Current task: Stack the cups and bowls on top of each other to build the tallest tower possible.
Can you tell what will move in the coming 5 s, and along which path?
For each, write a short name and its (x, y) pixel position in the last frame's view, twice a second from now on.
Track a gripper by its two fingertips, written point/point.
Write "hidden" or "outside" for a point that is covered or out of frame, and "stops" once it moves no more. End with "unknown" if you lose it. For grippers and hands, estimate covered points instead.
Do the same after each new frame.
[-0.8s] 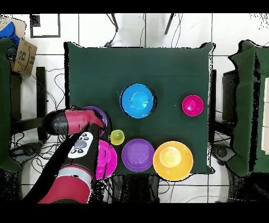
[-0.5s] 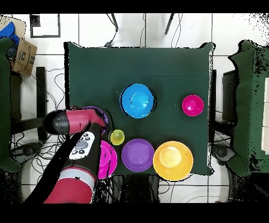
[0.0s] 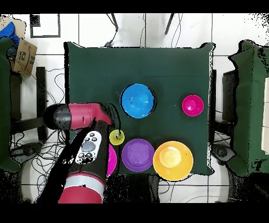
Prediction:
purple bowl: (90, 123) (90, 123) (90, 123) (90, 123) (90, 123) (90, 123) (91, 123) (91, 123) (91, 123) (89, 121) (86, 114)
gripper: (88, 109)/(95, 113) (83, 104)/(91, 108) (77, 101)/(84, 105) (69, 102)/(77, 105) (69, 106)/(77, 109) (75, 112)/(81, 113) (76, 114)/(83, 115) (76, 118)/(82, 119) (77, 118)/(81, 119) (77, 116)/(77, 116) (71, 107)/(71, 107)

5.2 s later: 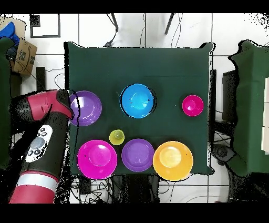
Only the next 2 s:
purple bowl: (84, 109) (79, 102) (81, 94) (104, 86) (134, 84)
gripper: (69, 100)/(69, 100) (62, 93)/(62, 93) (62, 83)/(62, 83) (87, 73)/(87, 73) (116, 71)/(116, 71)

